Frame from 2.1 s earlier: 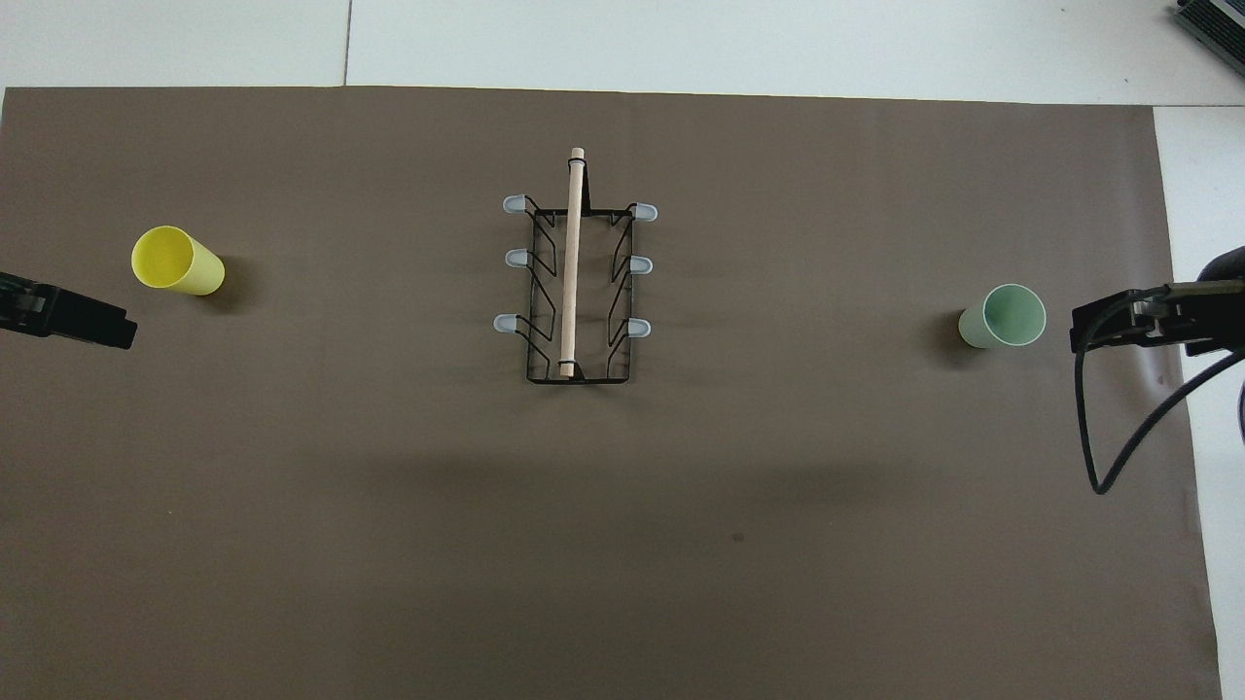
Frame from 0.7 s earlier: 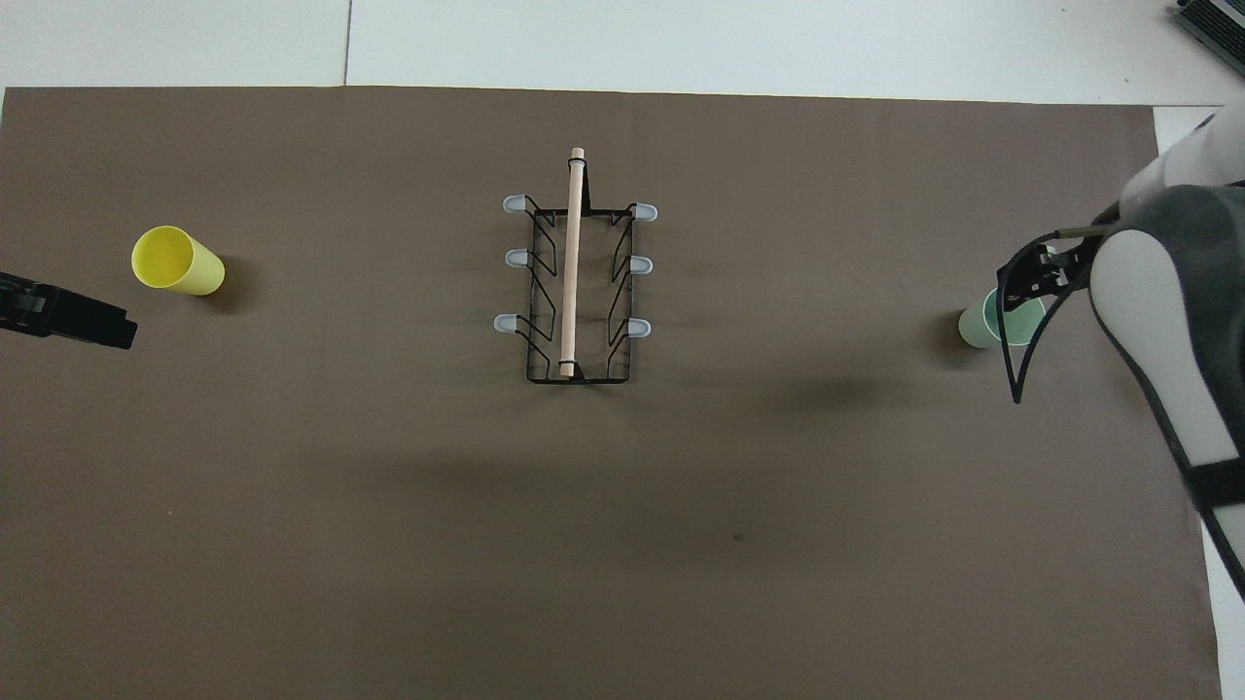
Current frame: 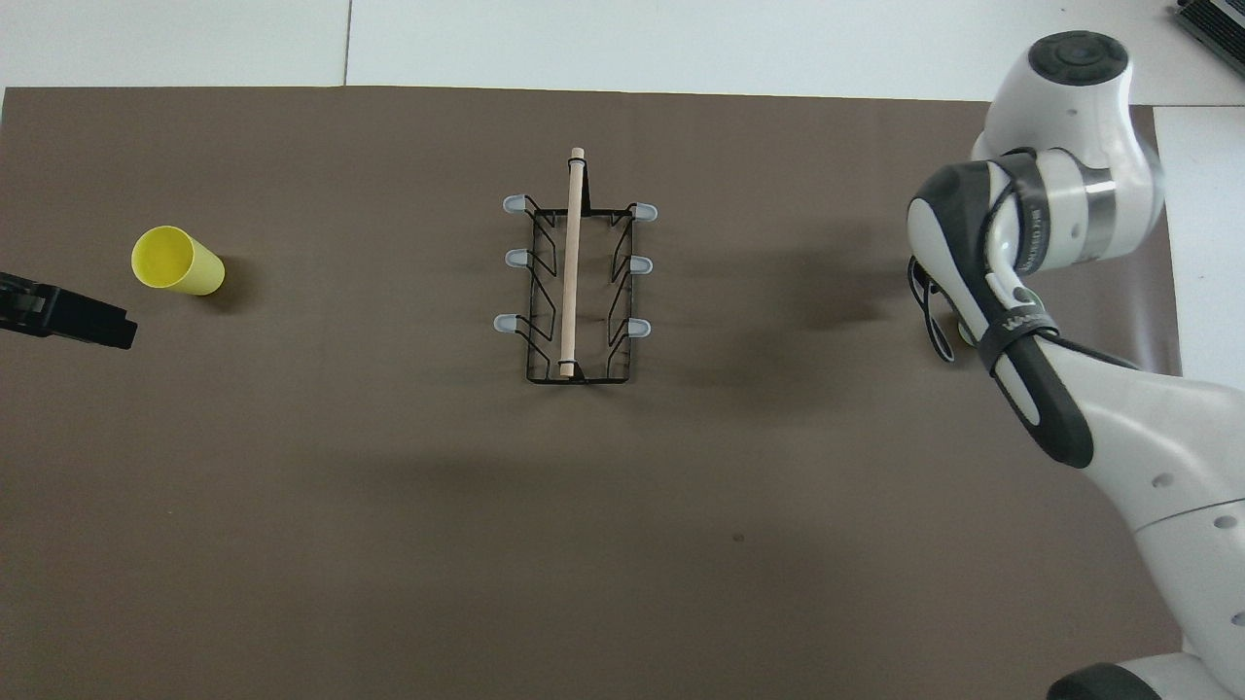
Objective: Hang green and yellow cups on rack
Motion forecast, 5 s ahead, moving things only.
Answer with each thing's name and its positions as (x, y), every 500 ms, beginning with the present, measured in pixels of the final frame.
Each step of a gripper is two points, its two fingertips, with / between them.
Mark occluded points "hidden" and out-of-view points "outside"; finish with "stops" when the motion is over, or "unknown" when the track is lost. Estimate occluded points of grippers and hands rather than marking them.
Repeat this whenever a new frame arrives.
green cup: hidden (1002, 317) (1002, 317) (1002, 317) (1008, 313) (1007, 317) (1009, 319) (1009, 320) (1004, 315) hidden (858, 239)
robot's left gripper: (122, 333)/(14, 313) (122, 333)/(14, 313) (119, 347)/(11, 327) (107, 344)/(0, 328) (52, 298)/outside (46, 307)/outside (66, 265)/(5, 317) (63, 206)/(34, 276) (74, 213)/(81, 283) (122, 252)/(141, 316) (173, 259)/(203, 314)
robot's right gripper: (995, 250)/(934, 284) (980, 255)/(955, 317) (963, 270)/(962, 335) (965, 280)/(975, 344) (977, 276)/(989, 341) (983, 288)/(996, 353) (1001, 288)/(1012, 354) (1006, 297)/(1013, 343) (987, 280)/(978, 329) (952, 265)/(928, 312) (898, 244)/(863, 284)

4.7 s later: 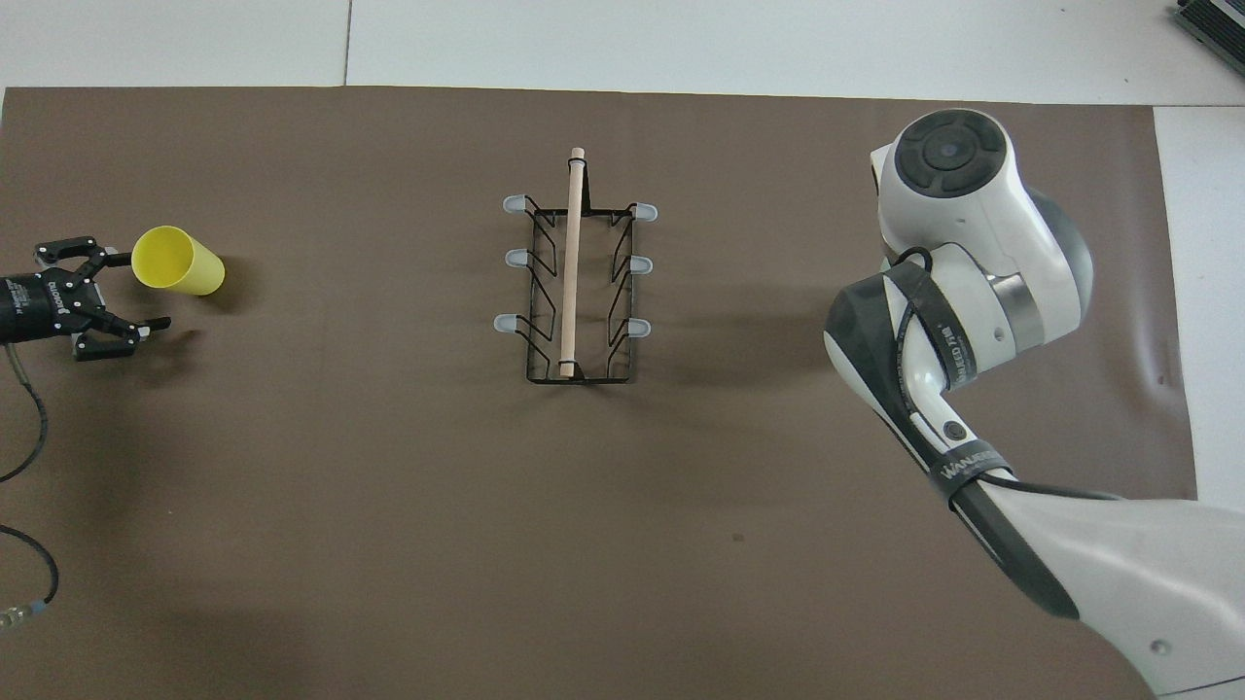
yellow cup: (177, 261) (182, 260) (199, 255) (223, 238) (188, 220) (217, 235) (289, 255) (370, 265) (429, 277) (463, 292) (488, 308)
green cup: hidden (855, 238) (801, 220) (779, 242) (733, 268) (680, 300) (659, 309) (653, 309) (643, 317) (634, 327) (634, 331)
robot's left gripper: (136, 259)/(162, 319) (181, 251)/(213, 307) (202, 238)/(233, 295) (232, 218)/(255, 262) (175, 190)/(188, 243) (215, 196)/(200, 250) (306, 213)/(268, 260) (418, 253)/(364, 284) (470, 263)/(418, 294) (490, 269)/(443, 303) (510, 282)/(465, 313)
robot's right gripper: (934, 256)/(906, 301) (872, 228)/(834, 265) (803, 204)/(763, 231) (772, 219)/(740, 249) (730, 243)/(698, 278) (680, 271)/(649, 308) (656, 277)/(625, 321) (650, 273)/(620, 317) (645, 280)/(615, 322) (633, 299)/(604, 340) (648, 288)/(608, 345)

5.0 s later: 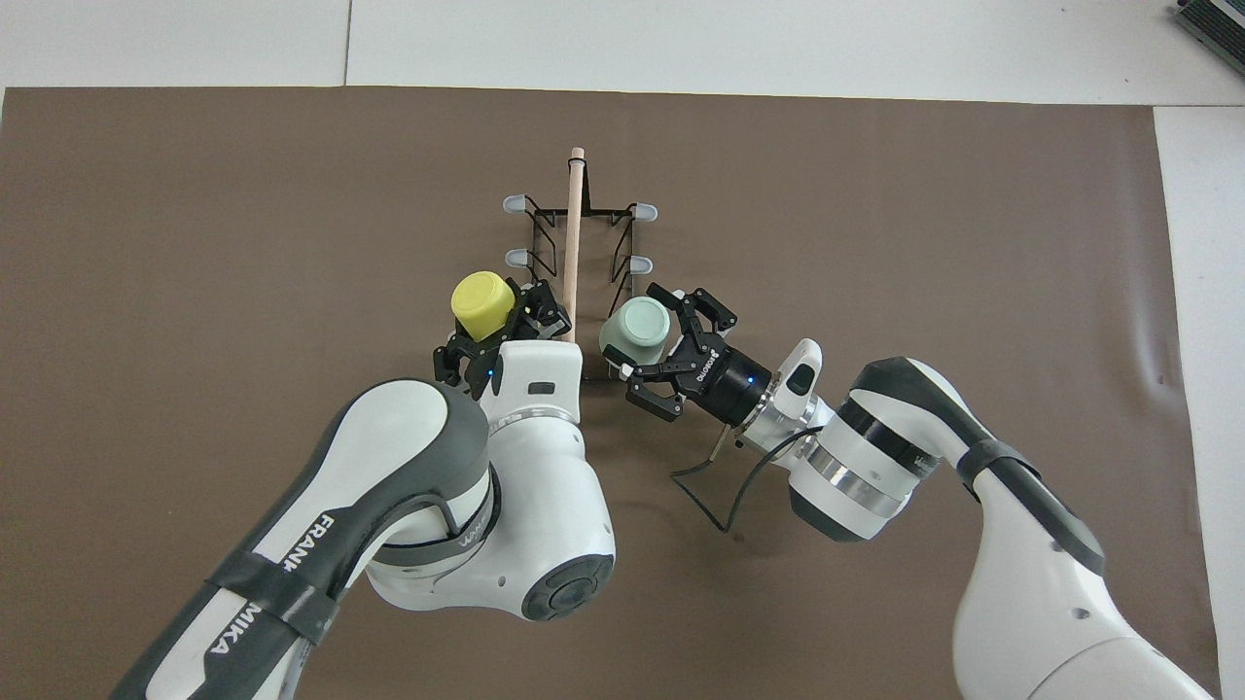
yellow cup: (486, 307) (505, 320) (513, 326) stops
robot's left gripper: (510, 282)/(464, 312) (520, 280)/(455, 323) (468, 244)/(399, 289) (361, 186)/(278, 219) (255, 196)/(162, 205) (95, 255)/outside (82, 324)/outside (121, 330)/(6, 301) (114, 334)/(0, 313) (113, 337)/outside (107, 341)/outside
robot's right gripper: (647, 289)/(608, 346) (690, 259)/(648, 320) (824, 237)/(789, 308) (934, 256)/(917, 330) (1007, 268)/(1000, 342) (1029, 239)/(1013, 316) (953, 244)/(913, 314) (931, 290)/(853, 320) (1072, 323)/(966, 327) (1196, 357)/(1089, 349) (1161, 374)/(1058, 369)

